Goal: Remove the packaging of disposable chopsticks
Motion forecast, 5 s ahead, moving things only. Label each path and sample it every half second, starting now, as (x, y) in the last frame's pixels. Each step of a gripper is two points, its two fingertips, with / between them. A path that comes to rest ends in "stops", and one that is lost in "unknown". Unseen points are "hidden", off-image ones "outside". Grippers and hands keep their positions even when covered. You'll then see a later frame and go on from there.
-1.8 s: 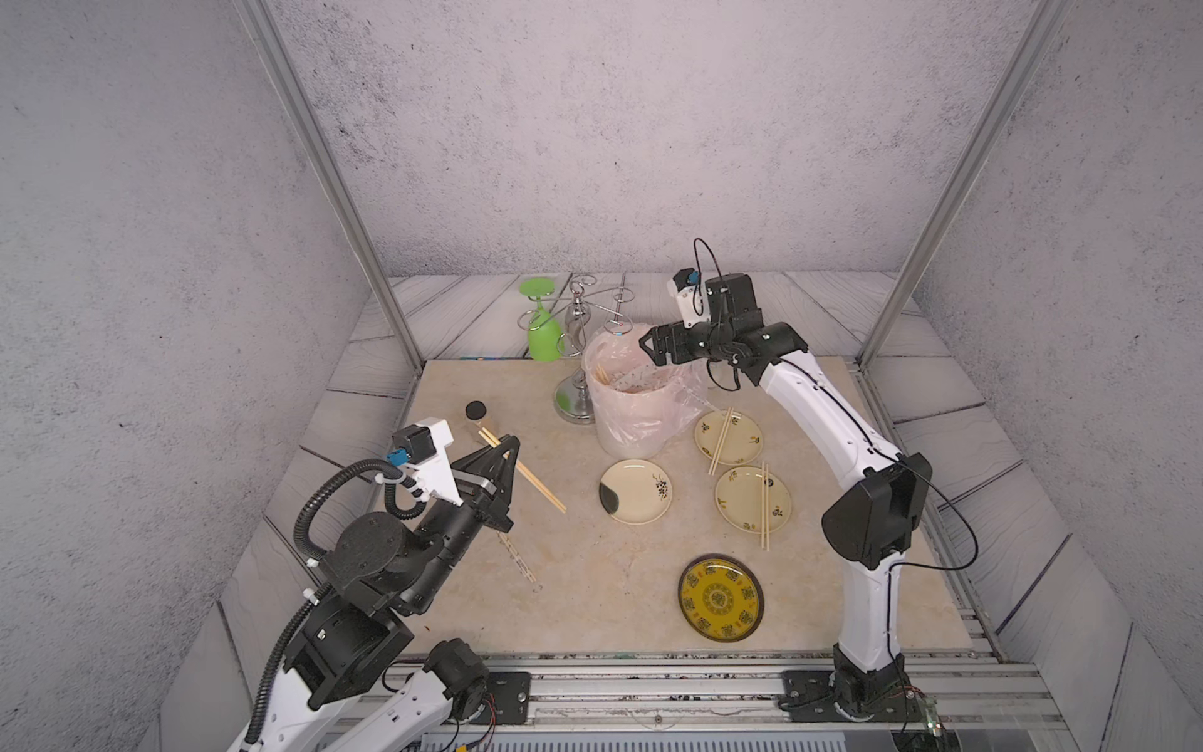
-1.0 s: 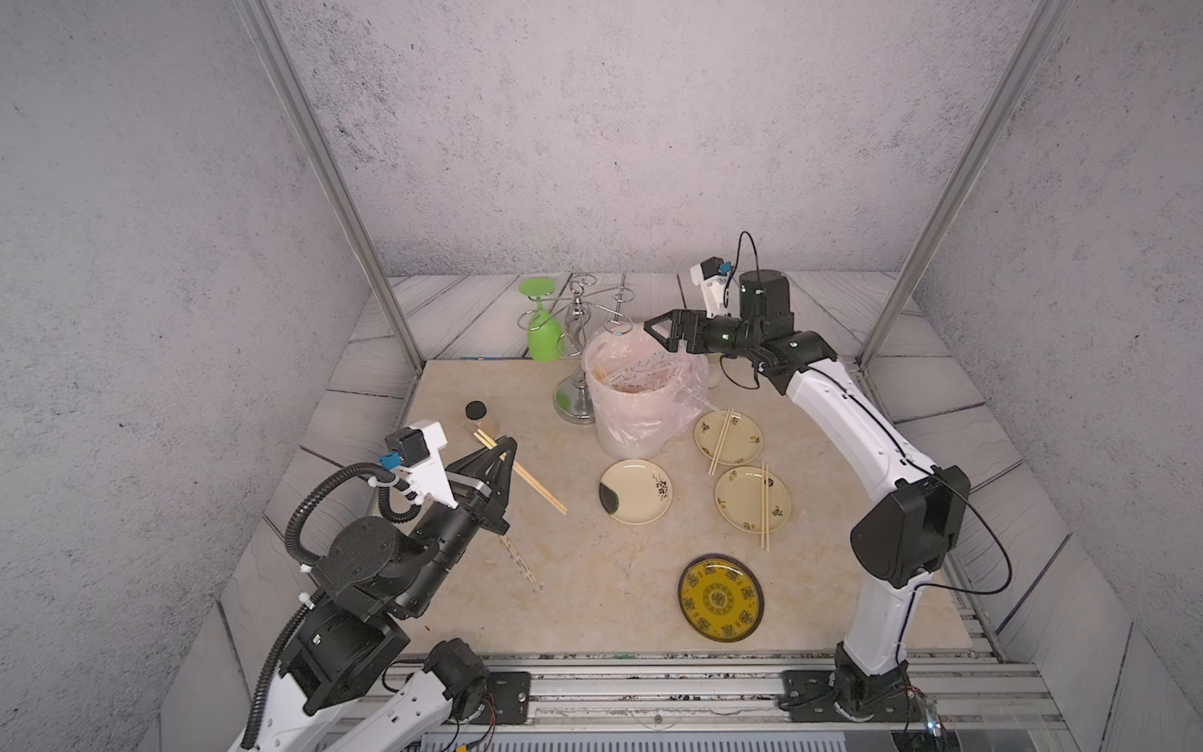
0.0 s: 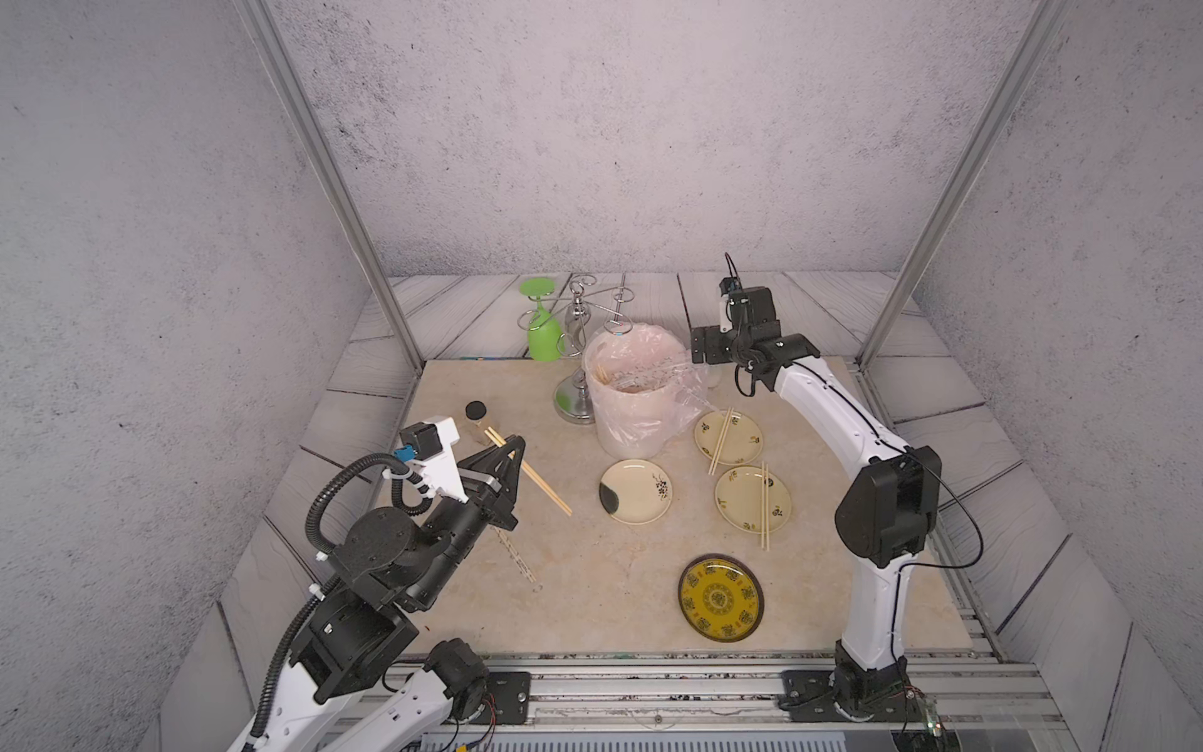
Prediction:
bare wooden chopsticks: (528, 470) (534, 469) (539, 466) (543, 468) (571, 470) (618, 511) stops
robot's left gripper: (520, 439)/(523, 440) (526, 438)/(529, 438) (532, 434)/(535, 435) (537, 434)/(540, 435) (572, 434)/(575, 436) (641, 483)/(642, 485) (638, 485)/(638, 487) (636, 482)/(637, 484) (630, 480)/(632, 483) (603, 457)/(615, 476) (557, 448)/(575, 464)
robot's right gripper: (693, 339)/(739, 334) (701, 335)/(743, 338) (670, 319)/(707, 321) (655, 315)/(692, 313) (692, 339)/(721, 328) (647, 519)/(651, 493) (631, 551)/(630, 526) (616, 542)/(616, 534) stops

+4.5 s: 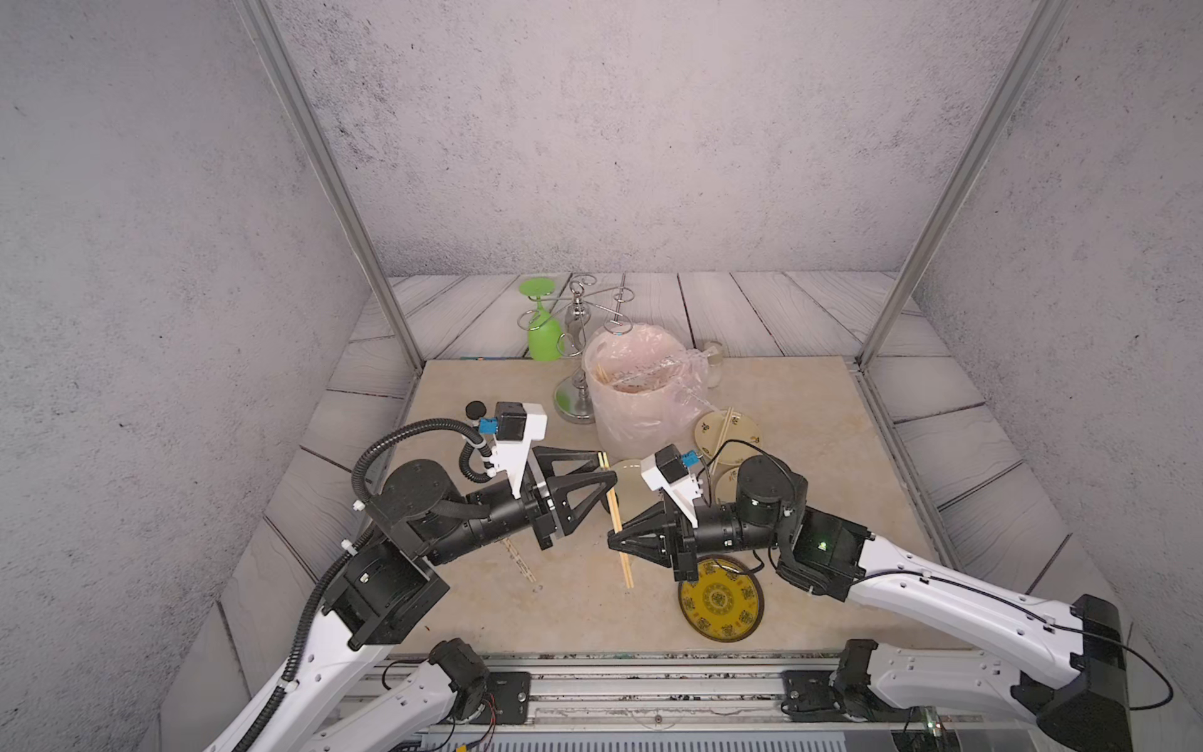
robot's left gripper: (603, 457)/(615, 476) (557, 448)/(575, 464) (537, 451)/(557, 464) (523, 461)/(545, 472) (518, 478)/(543, 487) (552, 483)/(576, 495) (542, 488)/(567, 498) (483, 486)/(514, 492) (465, 487)/(498, 490) stops
robot's right gripper: (609, 542)/(609, 540) (613, 541)/(614, 539) (622, 531)/(623, 530) (624, 524)/(626, 523) (624, 530)/(625, 529) (628, 538)/(629, 537) (628, 524)/(630, 523) (634, 528)/(636, 527) (626, 518)/(627, 517) (623, 511)/(625, 510) (622, 505)/(624, 504)

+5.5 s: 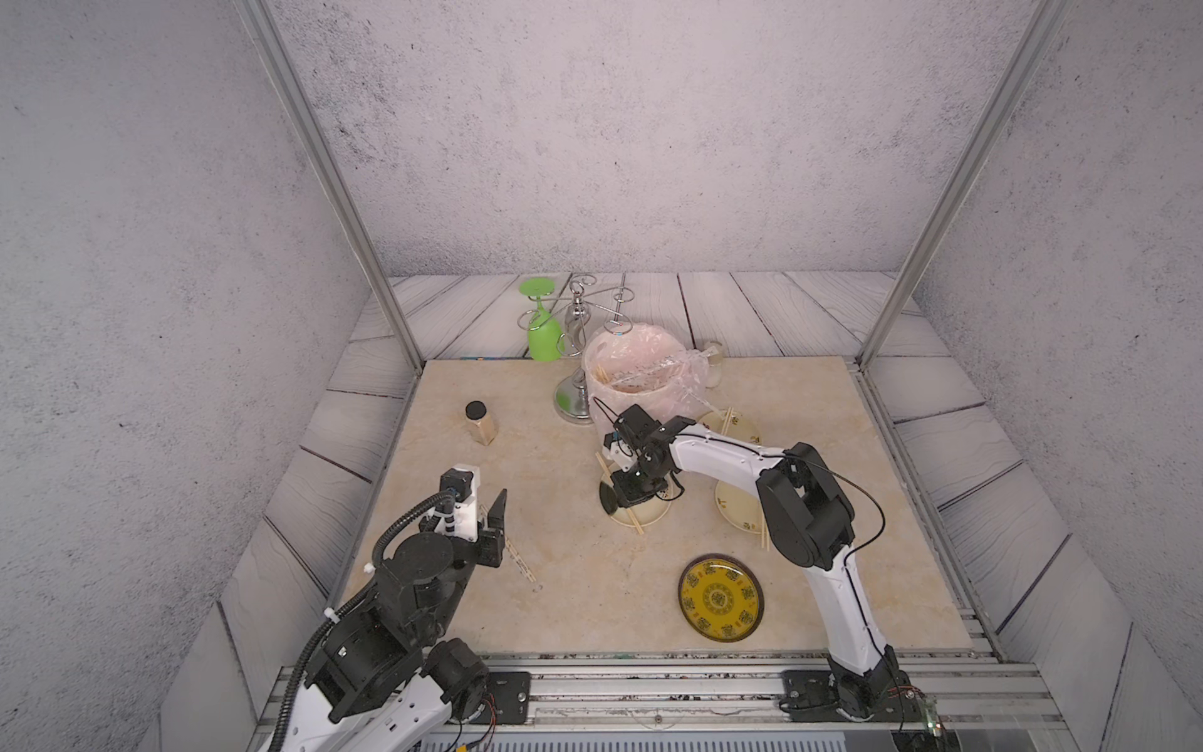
robot's left gripper: (474, 487)/(506, 493) (475, 487)/(506, 493) (475, 487)/(507, 493) (475, 487)/(507, 493) (474, 487)/(506, 493) (474, 487)/(506, 493) (474, 486)/(507, 491) (471, 484)/(505, 484) (489, 516)/(525, 509) (492, 564)/(517, 551) (511, 556)/(520, 551)
robot's right gripper: (620, 504)/(622, 503) (623, 506)/(625, 505) (623, 505)/(628, 503) (620, 503)/(631, 499) (622, 506)/(634, 501) (617, 498)/(633, 493) (623, 507)/(640, 501) (626, 514)/(644, 507) (617, 546)/(635, 536) (642, 542)/(662, 530) (645, 553)/(664, 539)

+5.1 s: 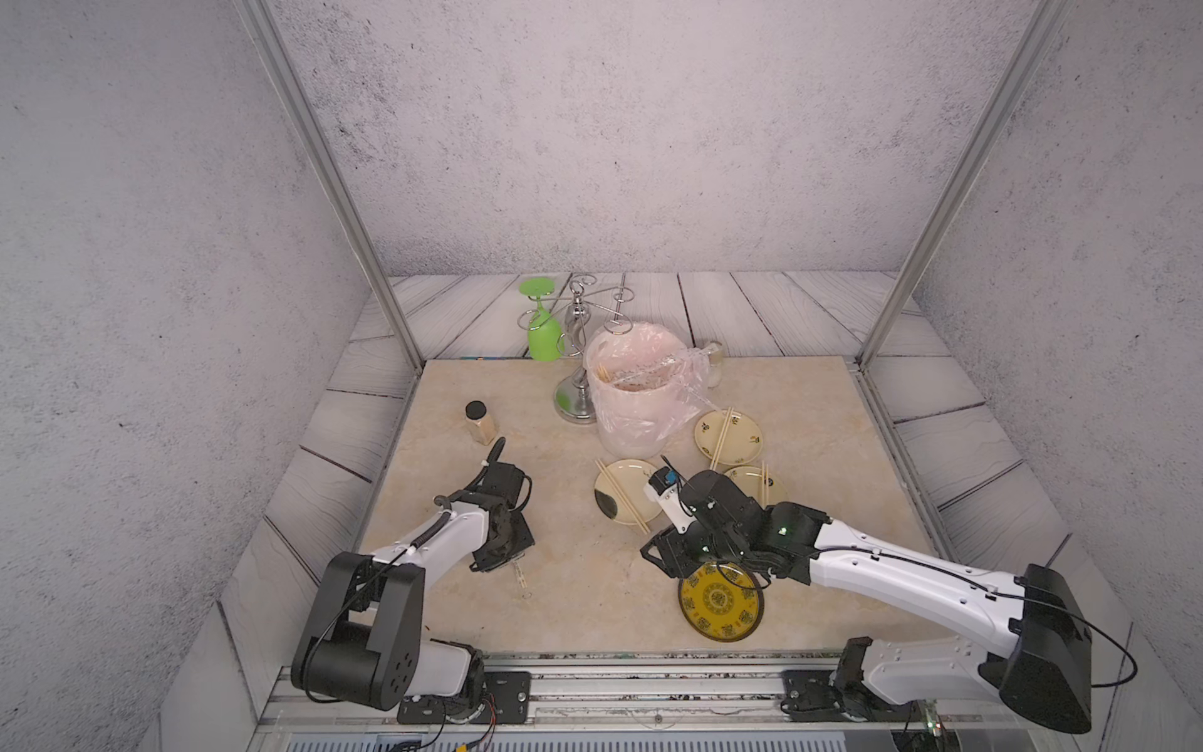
chopsticks in clear sleeve: (515, 558) (513, 527) (511, 497) (513, 471) (528, 465) (544, 459) (557, 456) (573, 455) (588, 453) (579, 471) (579, 489)
robot's left gripper: (512, 556)/(516, 554) (505, 562)/(506, 562) (497, 526)/(498, 526) (522, 483)/(523, 483) (538, 480)/(539, 480) (555, 478)/(555, 478) (556, 478)/(556, 479) (531, 452)/(554, 459) (546, 436)/(565, 430) (559, 440)/(570, 436) (571, 445)/(573, 445)
robot's right gripper: (643, 554)/(662, 540) (638, 555)/(656, 539) (626, 537)/(644, 523) (589, 519)/(604, 505) (557, 516)/(571, 502) (545, 523)/(548, 512) (548, 524)/(548, 523) (573, 522)/(574, 520) (608, 513)/(609, 511) (607, 528)/(608, 526) (611, 571)/(629, 529)

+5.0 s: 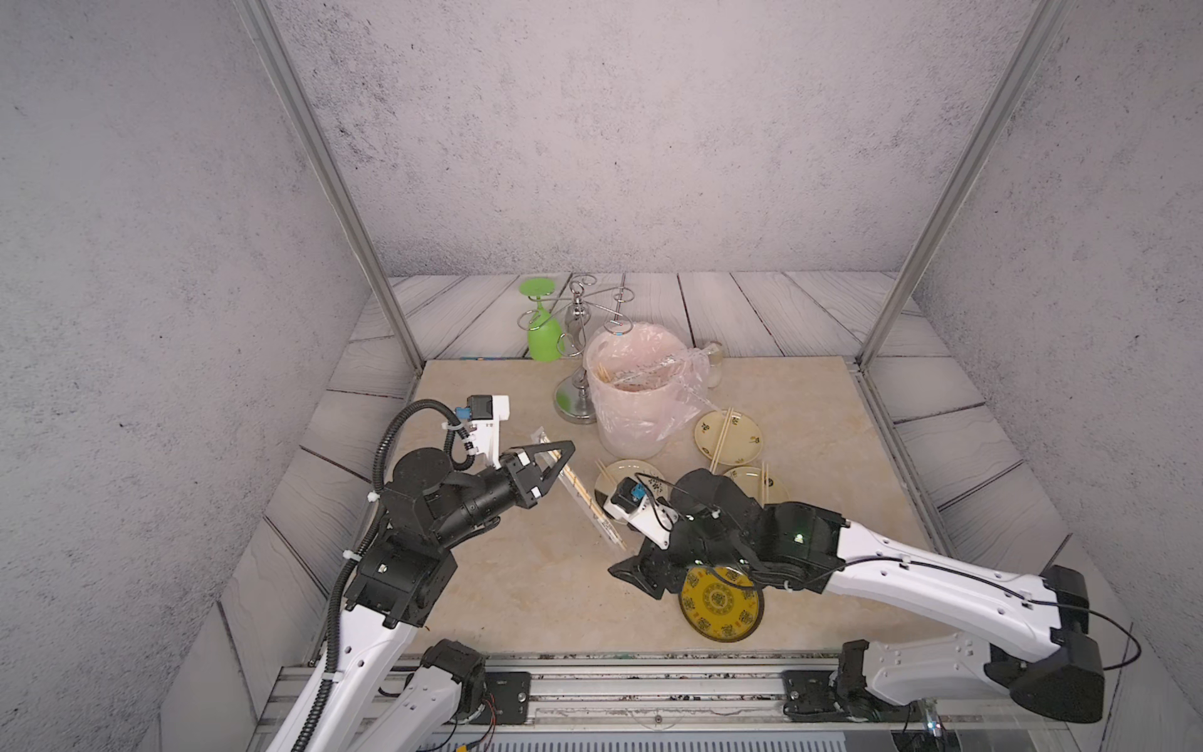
chopsticks in clear sleeve: (579, 489) (601, 502) (600, 506) (599, 506) (598, 506) (598, 506) (588, 494) (568, 493) (577, 397) (619, 426) (639, 466)
robot's left gripper: (571, 445)/(573, 445) (608, 452)/(608, 454) (611, 464)/(611, 466) (597, 442)/(601, 452) (592, 443)/(595, 449) (591, 436)/(591, 437) (566, 402)/(567, 402) (535, 411)/(535, 412) (578, 473)/(579, 474) (524, 457)/(552, 473) (577, 407)/(604, 426)
robot's right gripper: (611, 571)/(629, 529) (623, 592)/(623, 550) (598, 562)/(598, 559) (602, 567)/(602, 565) (603, 569)/(603, 566) (606, 569)/(606, 566) (592, 547)/(593, 545) (573, 538)/(574, 538) (562, 451)/(563, 451) (607, 470)/(608, 469) (634, 519)/(634, 517)

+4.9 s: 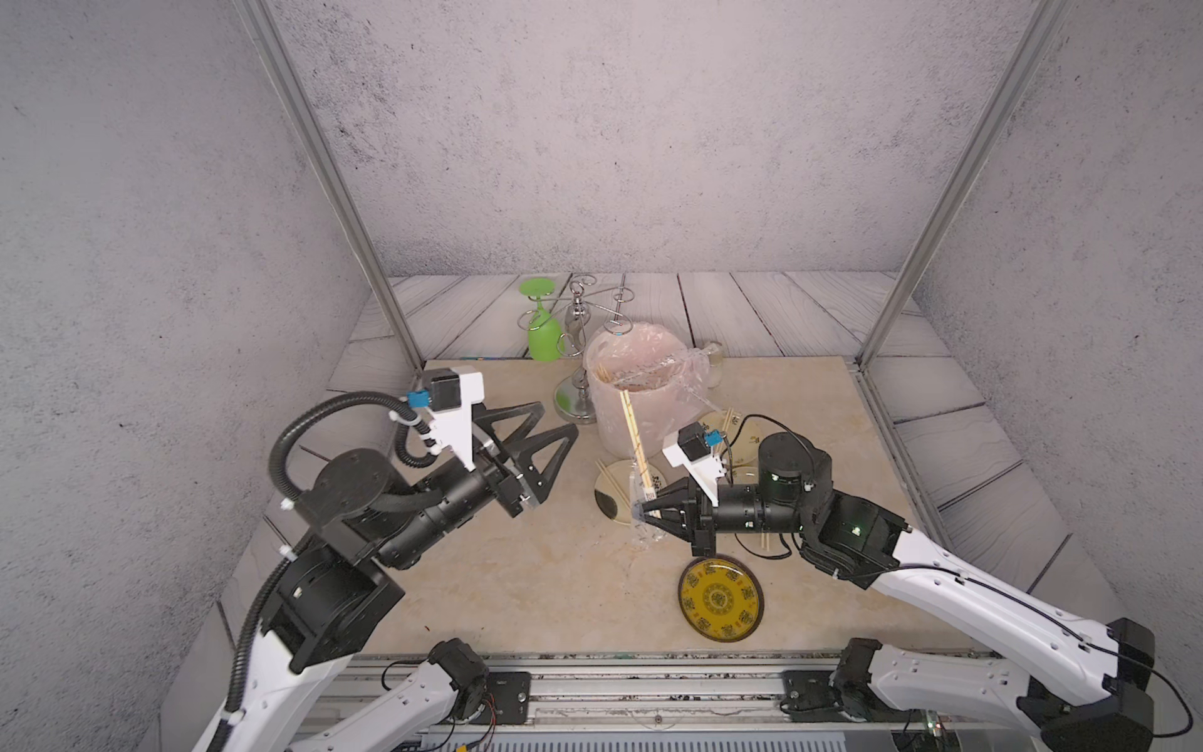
chopsticks in clear sleeve: (639, 461) (639, 487) (643, 487) (639, 494) (633, 491) stops
robot's left gripper: (545, 408)/(577, 428) (627, 422)/(637, 432) (600, 434)/(611, 448) (622, 440)/(627, 447) (595, 448)/(598, 452) (625, 442)/(627, 445) (626, 440)/(630, 448) (593, 440)/(600, 452) (615, 442)/(620, 448) stops
robot's right gripper: (632, 512)/(632, 510) (634, 533)/(634, 530) (637, 534)/(637, 532) (632, 539)/(632, 536) (631, 537)/(631, 534) (629, 536)/(629, 534) (629, 539)/(629, 537) stops

